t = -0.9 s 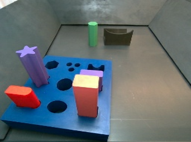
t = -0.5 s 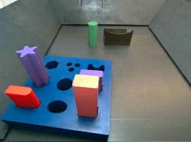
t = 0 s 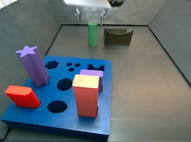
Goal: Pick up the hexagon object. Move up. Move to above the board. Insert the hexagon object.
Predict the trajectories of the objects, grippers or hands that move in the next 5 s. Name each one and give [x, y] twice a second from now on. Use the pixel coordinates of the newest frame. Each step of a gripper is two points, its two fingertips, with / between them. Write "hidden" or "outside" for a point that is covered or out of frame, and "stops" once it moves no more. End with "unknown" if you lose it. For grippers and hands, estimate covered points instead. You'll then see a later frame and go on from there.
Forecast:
green hexagonal peg: [93, 34] [93, 34] [92, 33] [91, 33] [92, 30] [93, 22] [91, 14] [89, 5] hidden hidden hidden
gripper: [101, 25]/[82, 23] [99, 31]/[82, 28] [98, 34]/[83, 29] [95, 32]/[88, 30] [95, 31]/[89, 28] [96, 24]/[89, 22] [95, 14]/[87, 12] outside outside outside outside

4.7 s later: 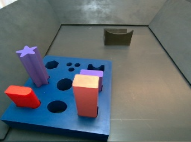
green hexagonal peg: hidden hidden hidden [82, 1] [67, 14] [61, 33] [55, 44] [45, 50] [46, 50] [47, 51] [48, 54]
gripper: outside outside outside outside [72, 8]/[56, 7] [71, 33]/[57, 32] [61, 44]/[48, 44] [51, 48]/[37, 48] [51, 49]/[37, 49] [53, 49]/[40, 49] [52, 54]/[40, 54]

